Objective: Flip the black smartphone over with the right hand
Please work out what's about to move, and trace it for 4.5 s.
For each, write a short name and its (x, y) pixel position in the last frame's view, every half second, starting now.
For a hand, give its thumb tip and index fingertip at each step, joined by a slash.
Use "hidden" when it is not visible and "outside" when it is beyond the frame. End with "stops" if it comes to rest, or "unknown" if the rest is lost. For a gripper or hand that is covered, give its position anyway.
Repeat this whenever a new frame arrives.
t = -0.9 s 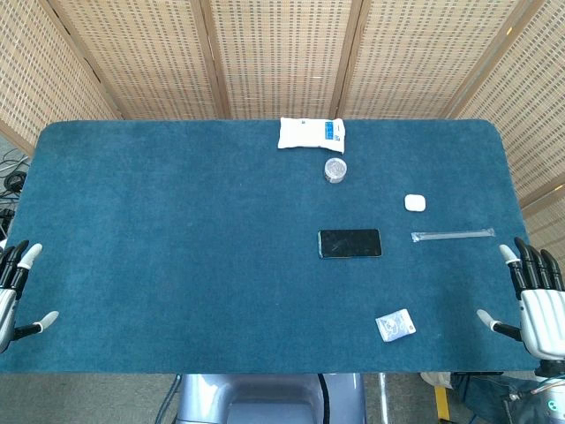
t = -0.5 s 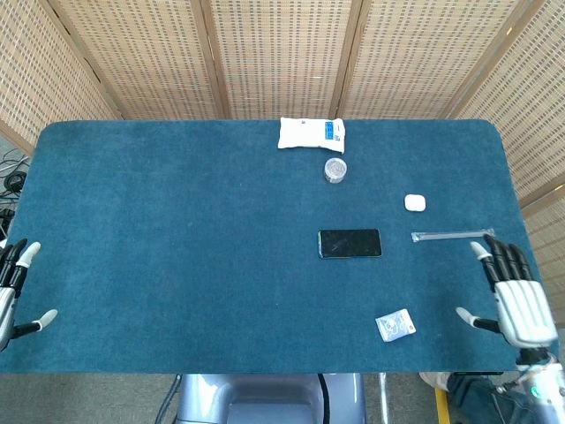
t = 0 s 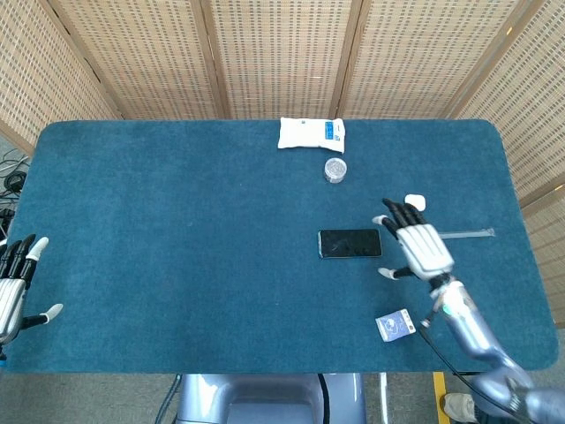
black smartphone with turquoise back: (350, 243) (350, 243) (350, 243) (350, 243) (349, 244) (339, 245) (347, 246) (361, 247) (387, 255) (411, 265)
left robot hand: (61, 306)/(46, 239) (61, 301)/(46, 234) (57, 299)/(41, 232) (55, 296)/(37, 230) (55, 295)/(37, 229) (57, 296)/(40, 230) (57, 298)/(40, 231) (60, 300)/(44, 233) (63, 303)/(48, 235) (64, 305)/(49, 238)
right robot hand: (380, 270)/(374, 220) (335, 263)/(330, 220) (327, 261)/(321, 223) (328, 261)/(323, 227) (326, 261)/(321, 229) (316, 263)/(311, 228) (327, 261)/(327, 225) (355, 260)/(357, 223) (398, 267)/(401, 223) (426, 278)/(433, 224)

